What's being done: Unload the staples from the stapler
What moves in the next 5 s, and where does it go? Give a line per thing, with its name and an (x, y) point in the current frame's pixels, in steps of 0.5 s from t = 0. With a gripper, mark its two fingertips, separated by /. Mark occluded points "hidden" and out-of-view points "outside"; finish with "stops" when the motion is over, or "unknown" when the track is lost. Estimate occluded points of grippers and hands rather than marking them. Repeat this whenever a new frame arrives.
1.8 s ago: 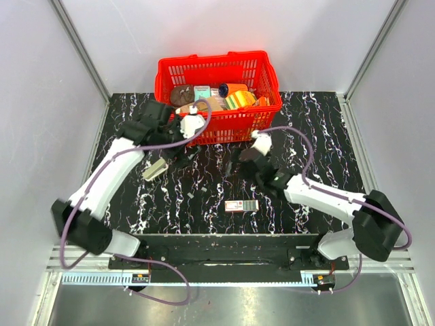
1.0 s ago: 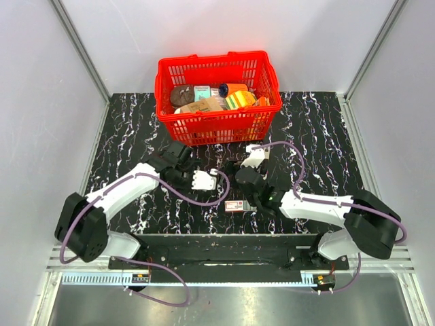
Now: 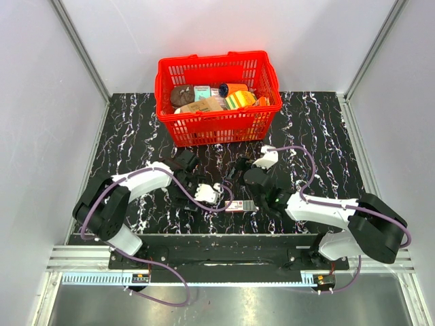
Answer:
small silver staple strip: hidden hidden hidden hidden hidden hidden hidden hidden (194, 156) (201, 141) (206, 142)
left gripper: (192, 209)/(196, 200) (194, 203)/(196, 196) (197, 198)/(197, 192) (202, 195)/(201, 190) (206, 193)/(205, 189) (208, 193)/(207, 189) (207, 193)/(207, 190) (204, 189)/(203, 186) (195, 162)/(196, 159) (201, 139)/(203, 136) (206, 139)/(208, 136)
right gripper: (228, 179)/(238, 163) (230, 178)/(239, 162) (235, 176)/(243, 161) (240, 176)/(245, 161) (242, 176)/(247, 161) (243, 177)/(248, 161) (243, 177)/(249, 161) (244, 177)/(249, 162) (243, 173)/(242, 157) (222, 152)/(232, 142) (208, 151)/(215, 143)

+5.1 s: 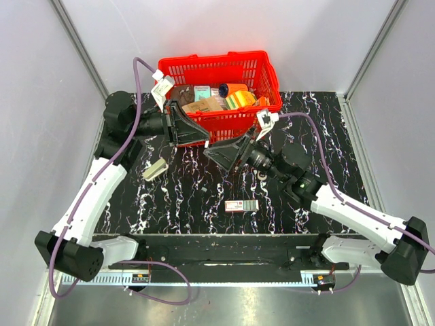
left gripper: (207, 141)/(209, 138) (208, 141)/(209, 139) (207, 141)/(209, 138) (205, 142)/(206, 137) (193, 144)/(196, 140) (185, 164)/(189, 160) (186, 173)/(191, 168) (186, 176)/(192, 171) stops
right gripper: (205, 153)/(211, 145) (206, 148)/(209, 143) (205, 145)/(207, 143) (208, 149)/(210, 146) (226, 167)/(227, 164) (222, 175)/(223, 172) (219, 178)/(221, 175) (225, 185)/(226, 183) (231, 193)/(232, 191) (234, 197)/(236, 195) (238, 202)/(240, 200)

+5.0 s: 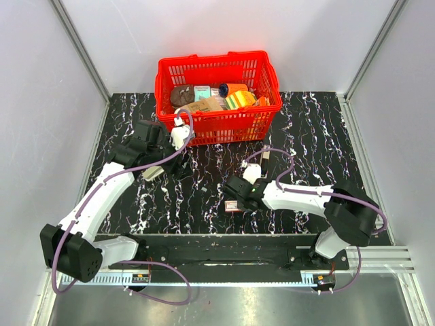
left gripper: (185, 178)/(191, 173) (185, 178)/(191, 173) (185, 179)/(191, 173) (186, 179)/(192, 174) (186, 179)/(192, 174) (186, 180)/(192, 175) (186, 181)/(192, 175) (186, 181)/(192, 176) (186, 184)/(192, 178) (186, 185)/(192, 180) (188, 189)/(194, 184)
right gripper: (238, 202)/(240, 200) (240, 204)/(242, 202) (242, 206)/(244, 204) (242, 206)/(244, 204) (242, 206)/(244, 204) (244, 206)/(246, 203) (247, 211)/(248, 207) (246, 213)/(247, 208) (244, 211)/(246, 207) (243, 209)/(245, 204) (240, 203)/(241, 196)

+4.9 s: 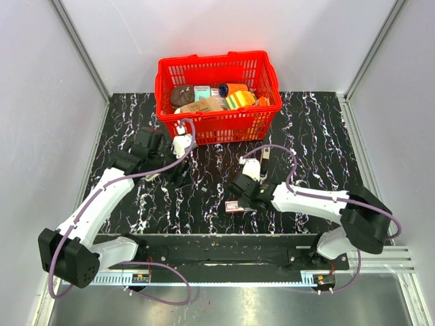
left gripper: (186, 185)/(192, 180) (194, 200)/(200, 193) (209, 195)/(208, 188) (212, 190)/(211, 185) (208, 188)/(207, 184) (206, 185)/(205, 181) (206, 179)/(205, 173) (210, 187)/(208, 179) (218, 182)/(216, 177) (214, 180)/(213, 177) (211, 177)/(210, 174)
right gripper: (241, 205)/(243, 200) (235, 196)/(237, 185) (248, 198)/(251, 187) (249, 200)/(253, 187) (249, 200)/(253, 187) (249, 198)/(252, 185) (249, 196)/(251, 183) (249, 196)/(251, 183) (250, 196)/(252, 184) stops

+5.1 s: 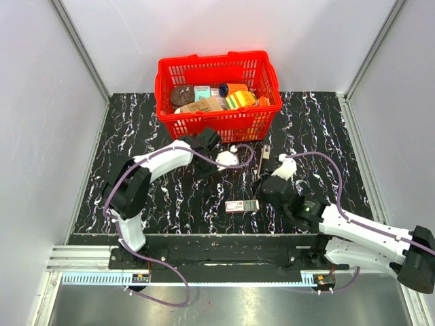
small silver staple strip: hidden (209, 134) (209, 140) (207, 144) (207, 144) (207, 144) (208, 145) (209, 146) (209, 146) (209, 146) hidden
left gripper: (211, 176)/(210, 173) (210, 131)/(211, 129) (210, 137)/(211, 135) (207, 142)/(208, 139) (207, 143)/(209, 140) (208, 143)/(209, 140) (209, 143)/(210, 140) (209, 143)/(211, 141) (209, 144)/(211, 141) (203, 151)/(205, 145) (189, 165)/(193, 160)
right gripper: (254, 196)/(254, 183) (241, 178)/(233, 164) (217, 158)/(222, 151) (207, 149)/(212, 144) (205, 146)/(209, 142) (205, 146)/(208, 142) (204, 148)/(207, 145) (207, 149)/(209, 146) (207, 149)/(209, 146) (217, 160)/(219, 157) (237, 182)/(239, 179)

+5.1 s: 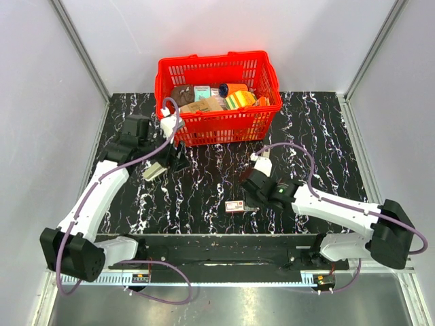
left gripper: (185, 168)/(190, 164) (185, 178)/(191, 172) (186, 179)/(192, 173) (186, 179)/(192, 173) (187, 179)/(193, 174) (187, 179)/(193, 174) (187, 179)/(193, 174) (188, 181)/(195, 176) (195, 190)/(201, 184) (206, 202)/(211, 196) (215, 205)/(217, 200)
right gripper: (243, 188)/(244, 185) (245, 202)/(247, 199) (247, 206)/(249, 203) (248, 206)/(250, 203) (248, 206)/(250, 203) (247, 206)/(249, 203) (247, 206)/(249, 203) (247, 203)/(249, 200) (254, 201)/(255, 196) (262, 205)/(262, 201) (260, 203)/(261, 200)

